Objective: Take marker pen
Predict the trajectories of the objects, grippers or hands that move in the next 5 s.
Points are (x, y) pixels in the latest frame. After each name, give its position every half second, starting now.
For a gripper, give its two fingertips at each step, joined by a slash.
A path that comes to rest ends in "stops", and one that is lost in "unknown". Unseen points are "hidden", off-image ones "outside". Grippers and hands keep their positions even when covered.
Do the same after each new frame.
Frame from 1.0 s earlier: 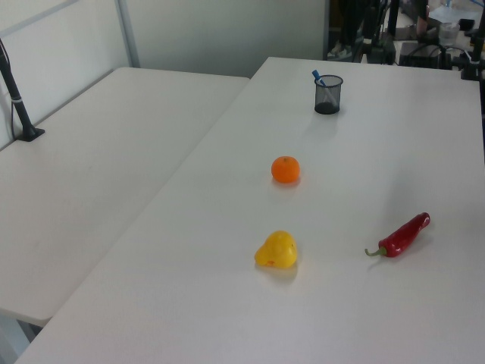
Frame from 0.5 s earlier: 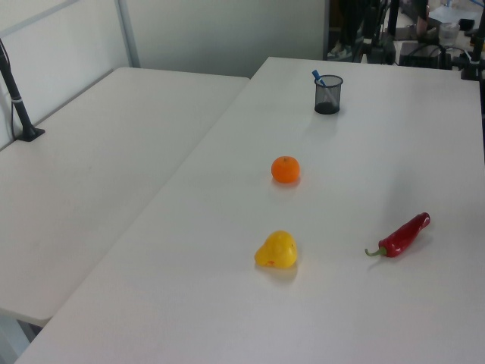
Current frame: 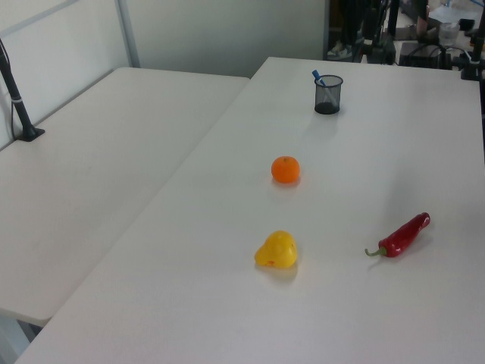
gripper: (373, 42)/(366, 54) (367, 35)/(358, 47) (359, 10)/(346, 21) (354, 4)/(337, 15) (344, 23)/(329, 33) (336, 43)/(322, 52) (331, 58)/(320, 66) (327, 65)/(316, 73) (320, 68)/(310, 76) (313, 72)/(306, 78) (310, 69)/(308, 71)

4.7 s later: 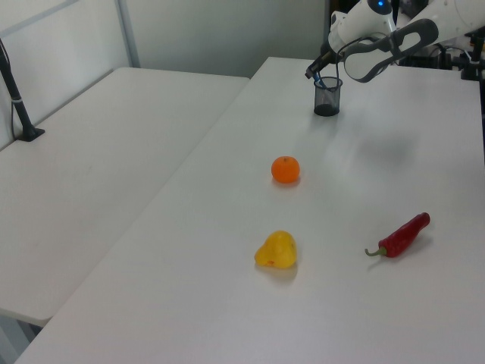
blue and white marker pen: (326, 92) (324, 78) (330, 31) (349, 32) (378, 64) (387, 124) (381, 159) (376, 177) (372, 188) stops
gripper: (311, 73)/(308, 76) (309, 55)/(306, 57) outside/(313, 0) (329, 7)/(326, 9) (352, 51)/(349, 53) (357, 121)/(356, 123) (351, 155)/(349, 157) (345, 169)/(343, 172) (346, 166)/(342, 175) (345, 134)/(335, 148) (366, 60)/(352, 70)

